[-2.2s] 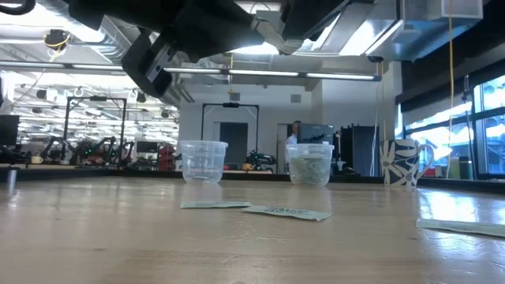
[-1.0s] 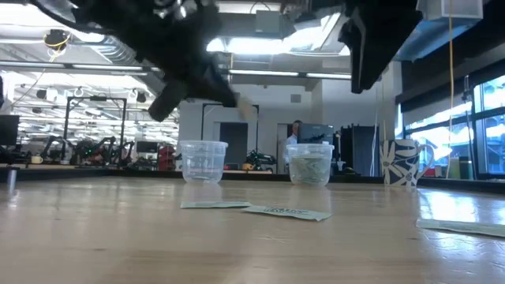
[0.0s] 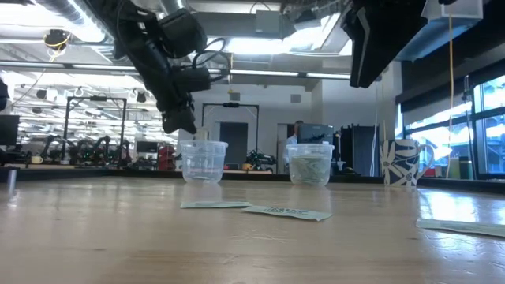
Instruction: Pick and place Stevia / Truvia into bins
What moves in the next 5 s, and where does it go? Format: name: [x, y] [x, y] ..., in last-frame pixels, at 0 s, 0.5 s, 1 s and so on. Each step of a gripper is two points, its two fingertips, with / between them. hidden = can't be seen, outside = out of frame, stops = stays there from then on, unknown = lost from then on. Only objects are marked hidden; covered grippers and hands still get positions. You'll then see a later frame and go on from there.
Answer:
white sweetener packet: [202, 139] [195, 163] [194, 167] stops
green sweetener packet: [464, 227] [464, 227] [464, 227] [464, 227] [463, 226] [462, 224] [442, 208] [393, 173] [344, 137] [313, 127] [308, 142]
robot's left gripper: [194, 131]/[194, 132] [197, 129]/[197, 132] [223, 97]/[222, 96] [223, 81]/[220, 79] [223, 81]/[221, 80] [223, 81]/[221, 80] [224, 82]/[223, 81] [223, 84]/[221, 83] [220, 82]/[218, 81] [214, 83]/[211, 81] [213, 83]/[210, 82]
robot's right gripper: [365, 88]/[357, 88] [369, 87]/[362, 88] [384, 41]/[369, 57] [418, 123]/[397, 130] [447, 206]/[422, 202] [454, 251]/[435, 243] [439, 230]/[438, 230] [356, 75]/[355, 75] [302, 79]/[302, 79] [303, 130]/[303, 130] [302, 135]/[302, 135]

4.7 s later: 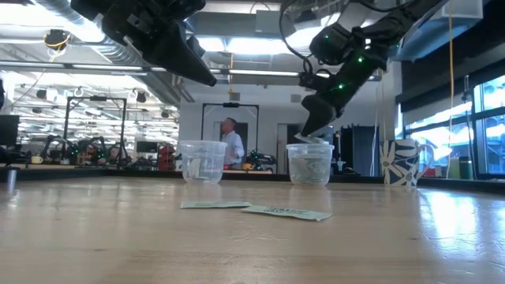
green sweetener packet: [311, 139] [306, 145] [308, 155] [309, 159] hidden hidden [309, 159] stops
green sweetener packet: [287, 212] [287, 212] [287, 212] [287, 212] [287, 212] [286, 212] [292, 202] [299, 98] [311, 108] [313, 127] [312, 141]
robot's left gripper: [213, 83]/[211, 82] [213, 84]/[210, 82] [213, 84]/[210, 82] [213, 84]/[210, 83] [213, 84]/[211, 82] [213, 84]/[211, 82] [213, 84]/[211, 82] [212, 84]/[210, 82] [210, 81]/[206, 78] [209, 79]/[204, 76] [216, 73]/[206, 69]
robot's right gripper: [302, 135]/[302, 135] [302, 135]/[303, 135] [296, 124]/[299, 123] [299, 101]/[293, 103] [305, 158]/[293, 157] [312, 220]/[301, 213] [309, 216]/[309, 215] [305, 65]/[305, 65] [307, 107]/[307, 106] [314, 148]/[314, 148] [308, 132]/[311, 130]

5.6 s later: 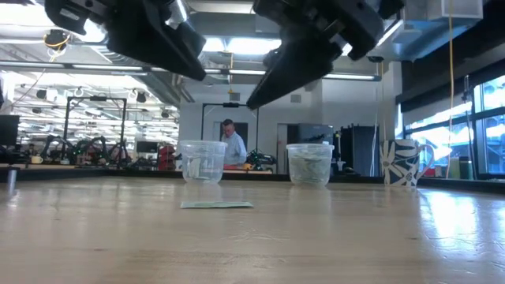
green sweetener packet: [216, 204] [213, 204] [210, 203] [213, 203] [224, 203] [234, 203] [234, 203] [235, 203] [236, 198] [240, 188] [255, 168]
robot's left gripper: [202, 75]/[189, 71] [197, 81]/[185, 76] [198, 79]/[187, 74] outside outside outside outside [113, 10]/[110, 6] [114, 15]/[110, 12] stops
robot's right gripper: [258, 102]/[252, 106] [242, 187]/[236, 182] [246, 209]/[242, 204] [250, 215]/[250, 214] [251, 209]/[251, 209] [260, 121]/[260, 121] [253, 109]/[251, 111] [249, 171]/[245, 168] [265, 202]/[262, 199] [270, 224]/[270, 224] [261, 143]/[261, 143]

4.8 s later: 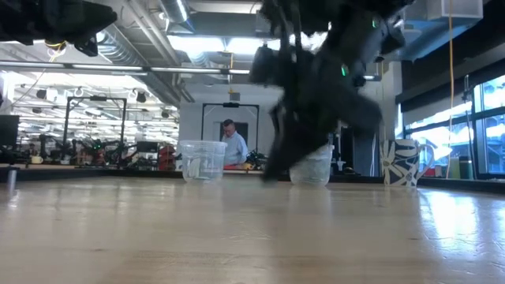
green sweetener packet: [241, 181] [277, 147] [307, 128] [309, 151] [309, 154] stops
robot's right gripper: [268, 182]/[268, 182] [277, 99]/[277, 99] [313, 126]/[313, 126] [316, 144]/[317, 144] [335, 96]/[338, 97] [369, 55]/[371, 61] [394, 47]/[394, 54] [395, 65]/[395, 72] [395, 78]/[396, 84] [395, 76]/[395, 81] [391, 100]/[392, 106]

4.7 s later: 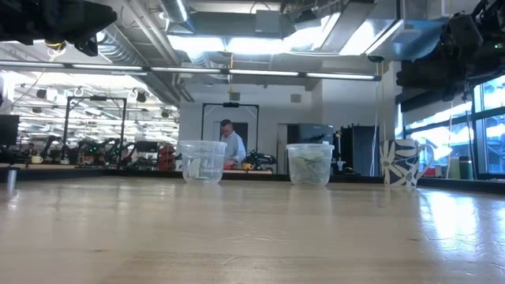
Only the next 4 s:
robot's left gripper: [115, 16]/[111, 13] [115, 16]/[111, 13] [115, 16]/[111, 13] [113, 31]/[110, 28] [120, 45]/[117, 43] [126, 53]/[124, 51] stops
robot's right gripper: [395, 77]/[395, 83] [389, 97]/[390, 102] [391, 102]/[391, 108] stops

